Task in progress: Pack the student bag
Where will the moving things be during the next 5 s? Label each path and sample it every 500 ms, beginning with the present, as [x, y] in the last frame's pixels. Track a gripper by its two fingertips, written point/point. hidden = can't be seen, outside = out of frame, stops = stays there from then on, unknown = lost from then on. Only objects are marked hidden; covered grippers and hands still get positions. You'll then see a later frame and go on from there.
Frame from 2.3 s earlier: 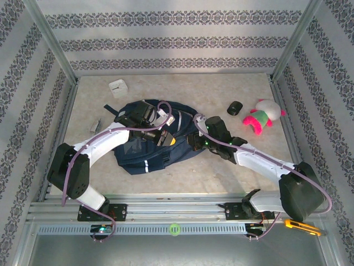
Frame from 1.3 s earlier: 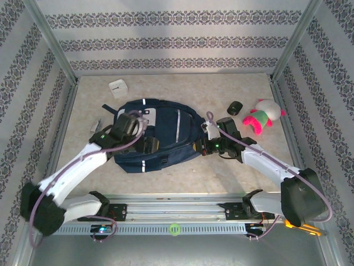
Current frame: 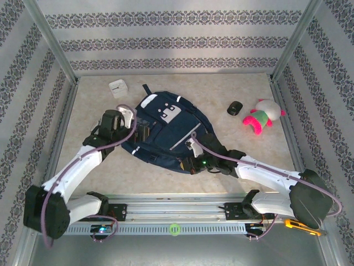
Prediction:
navy blue backpack: [167, 133] [167, 133] [166, 133] [164, 134] [161, 135] [161, 135] [160, 137] [159, 139] stops
robot's left gripper: [131, 126]/[146, 129] [165, 147]/[167, 163] [168, 150]/[168, 150] [160, 151]/[160, 151] [156, 144]/[158, 159] [179, 152]/[180, 161] [167, 159]/[167, 159] [162, 151]/[164, 164] [173, 158]/[174, 161] [175, 161]/[175, 161] [177, 161]/[177, 161]
robot's right gripper: [182, 165]/[182, 165] [183, 164]/[183, 164] [192, 160]/[192, 160] [198, 160]/[198, 160] [189, 164]/[189, 164] [189, 164]/[189, 164] [193, 158]/[193, 158] [187, 162]/[187, 162] stops

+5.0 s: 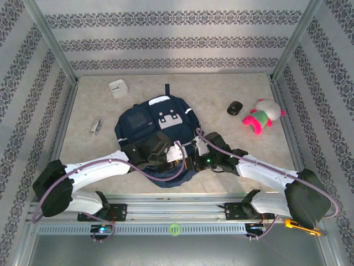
navy blue backpack: [159, 140] [159, 141] [158, 142] [158, 142] [158, 143] [158, 143] [159, 144] [156, 146] [153, 148] stops
robot's left gripper: [177, 161]/[177, 161] [175, 159]/[175, 159] [161, 155]/[164, 168] [176, 153]/[180, 167] [176, 161]/[176, 162] [178, 160]/[179, 161] [179, 159]/[180, 160] [162, 162]/[163, 163] [162, 164]/[163, 165] [163, 152]/[170, 167] [162, 145]/[166, 164]
robot's right gripper: [185, 165]/[188, 164] [190, 161]/[190, 161] [191, 162]/[191, 162] [191, 162]/[191, 162] [189, 164]/[189, 164] [188, 163]/[190, 162] [190, 160]/[190, 160] [198, 156]/[198, 156] [185, 171]/[189, 169] [181, 169]/[188, 166] [188, 164]/[195, 162]

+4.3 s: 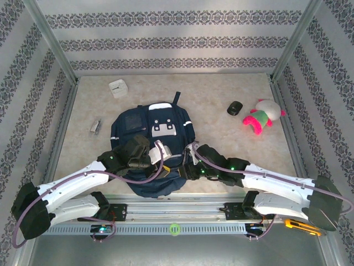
robot's left gripper: [164, 158]/[168, 169] [162, 143]/[169, 161] [160, 148]/[161, 169] [152, 147]/[152, 168] [143, 146]/[145, 168] [144, 147]/[147, 169] [147, 147]/[150, 169] [158, 146]/[163, 166] [166, 154]/[166, 157] stops
robot's right gripper: [180, 170]/[186, 167] [188, 163]/[194, 161] [187, 167]/[194, 164] [187, 168]/[193, 165] [178, 163]/[185, 163] [174, 163]/[181, 165] [176, 164]/[176, 164] [174, 156]/[174, 156] [175, 152]/[176, 152] [184, 163]/[189, 160] [178, 167]/[181, 164]

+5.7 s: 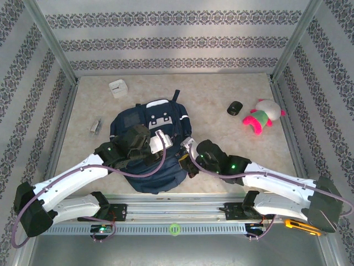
navy blue backpack: [152, 145] [151, 146] [151, 146] [151, 146] [151, 146] [151, 146] [151, 147] [152, 149] [152, 149] [154, 147] [159, 144]
robot's left gripper: [163, 148]/[163, 148] [163, 150]/[163, 150] [163, 150]/[163, 150] [163, 150]/[163, 150] [163, 150]/[163, 150] [163, 150]/[163, 151] [163, 150]/[163, 151] [163, 156]/[163, 156] [163, 158]/[163, 158] [164, 156]/[164, 156] [155, 141]/[165, 155]
robot's right gripper: [180, 161]/[180, 161] [174, 163]/[177, 161] [177, 159]/[177, 159] [178, 160]/[180, 158] [178, 161]/[183, 157] [177, 160]/[178, 160] [185, 153]/[185, 153] [186, 144]/[186, 144] [185, 137]/[185, 137] [184, 134]/[184, 134] [199, 116]/[208, 118]

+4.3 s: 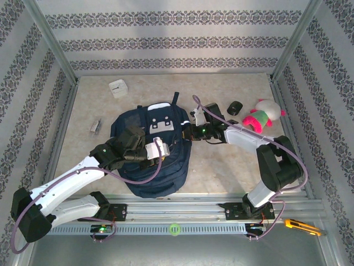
navy blue backpack: [152, 149] [157, 145] [160, 143] [160, 144] [160, 144] [160, 144] [163, 143] [164, 143] [164, 143] [161, 142] [159, 144]
robot's left gripper: [164, 157]/[164, 157] [163, 149]/[167, 164] [132, 134]/[150, 138] [127, 155]/[142, 151] [128, 152]/[144, 146] [127, 157]/[140, 152] [133, 148]/[146, 145] [150, 131]/[163, 139] [181, 148]/[184, 166] [178, 153]/[178, 153] [166, 155]/[166, 155]
robot's right gripper: [185, 135]/[185, 135] [195, 123]/[200, 124] [187, 124]/[197, 123] [191, 155]/[198, 155] [191, 129]/[201, 128] [185, 144]/[194, 144] [188, 146]/[198, 147] [202, 138]/[210, 140] [208, 139]/[215, 142] [206, 136]/[214, 137] [191, 140]/[195, 132]

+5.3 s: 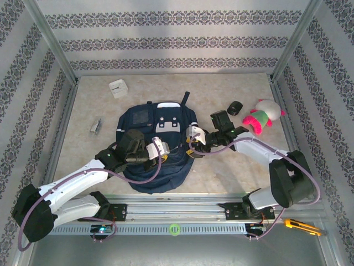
navy blue backpack: [157, 146] [157, 146] [157, 146] [157, 146] [157, 145] [158, 144] [160, 143] [163, 143] [170, 145] [176, 145] [174, 145]
robot's left gripper: [166, 155]/[166, 156] [167, 156]/[167, 156] [167, 155]/[167, 156] [167, 152]/[167, 153] [168, 152]/[168, 153] [170, 146]/[170, 146] [167, 138]/[176, 150] [128, 142]/[144, 142] [142, 152]/[151, 148] [147, 147]/[158, 143] [98, 126]/[114, 120]
robot's right gripper: [187, 152]/[187, 143] [183, 153]/[183, 144] [182, 151]/[182, 149] [183, 150]/[183, 150] [180, 152]/[181, 149] [184, 150]/[184, 150] [182, 154]/[182, 154] [183, 155]/[183, 155] [176, 163]/[176, 163] [159, 166]/[159, 166] [162, 152]/[170, 147]

